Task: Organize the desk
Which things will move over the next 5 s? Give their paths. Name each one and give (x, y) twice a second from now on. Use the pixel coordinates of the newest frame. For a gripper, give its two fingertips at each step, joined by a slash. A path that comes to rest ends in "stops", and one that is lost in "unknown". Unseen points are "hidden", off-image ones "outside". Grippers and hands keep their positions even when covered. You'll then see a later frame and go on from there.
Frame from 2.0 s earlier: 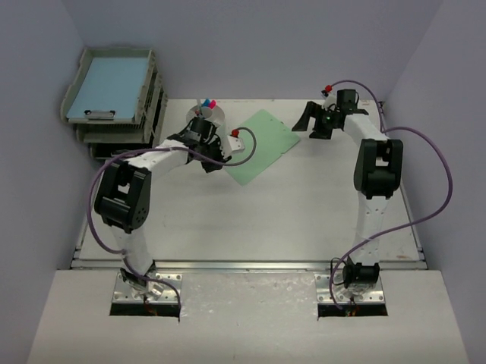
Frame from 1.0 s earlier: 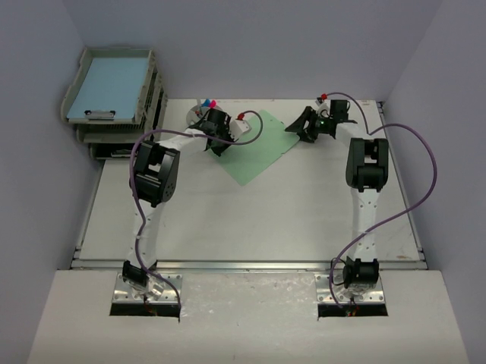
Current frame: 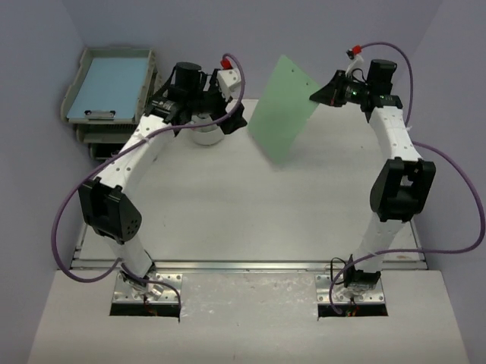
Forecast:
green clipboard: (283, 109) (254, 150) (257, 174) (257, 177) (257, 177) (257, 177) (256, 177) (237, 184) (209, 191) (186, 199) (164, 190)
left gripper: (227, 134)/(246, 124) (194, 115)/(214, 107) (195, 152)/(216, 149) (221, 191)/(237, 194) (242, 211)/(252, 213) (251, 216)/(258, 217) (251, 212)/(256, 213) (228, 217)/(232, 218) (193, 236)/(196, 238) (176, 239)/(180, 241) (162, 226)/(166, 227)
right gripper: (309, 98)/(313, 100) (276, 152)/(279, 154) (284, 161)/(282, 201) (293, 169)/(308, 182) (313, 161)/(332, 172) (322, 158)/(341, 169) (324, 158)/(342, 169) (323, 159)/(340, 170) (320, 159)/(336, 171) (314, 159)/(331, 169) (313, 156)/(329, 165)

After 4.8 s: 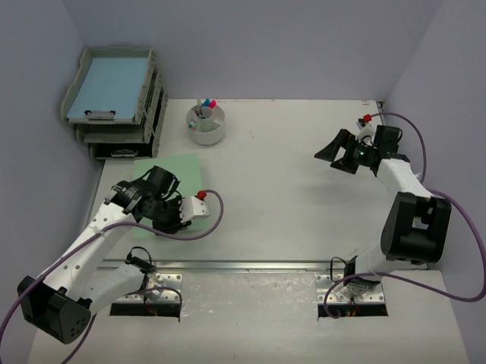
green clipboard: (169, 195) (156, 183) (140, 176) (125, 169) (119, 159) (122, 148) (118, 144) (116, 142) (114, 139) (114, 133) (115, 126)
left gripper: (166, 231)/(170, 232) (156, 219)/(160, 221) (145, 210)/(150, 212) (135, 202)/(140, 203) (130, 190)/(135, 191) (122, 183)/(126, 184) (112, 182)/(117, 183) (108, 179)/(112, 180) (104, 176)/(108, 177) (103, 168)/(106, 170) (102, 159)/(106, 161)
right gripper: (314, 157)/(330, 166) (312, 155)/(328, 165) (311, 155)/(326, 164) (309, 155)/(325, 164) (308, 154)/(323, 163) (308, 152)/(323, 162) (309, 152)/(323, 162) (308, 152)/(323, 162) (307, 152)/(322, 162) (304, 150)/(319, 159) (300, 148)/(316, 156)

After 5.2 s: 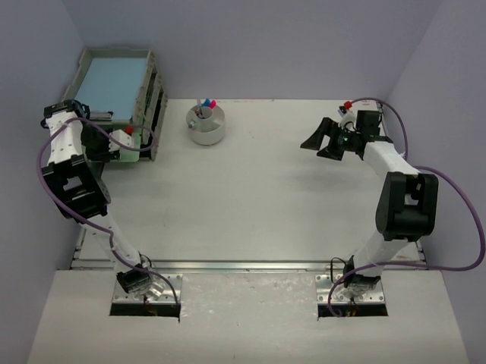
green clipboard: (116, 124) (118, 121) (120, 117) (122, 115) (122, 116) (122, 116) (122, 116) (122, 115) (122, 110) stops
left gripper: (103, 155)/(107, 157) (105, 151)/(108, 153) (106, 146)/(110, 149) (107, 145)/(111, 151) (108, 151)/(113, 164) (108, 155)/(113, 169) (112, 157)/(118, 164) (113, 154)/(118, 158) (113, 145)/(117, 149) (113, 140)/(117, 144) (125, 139)/(129, 144)

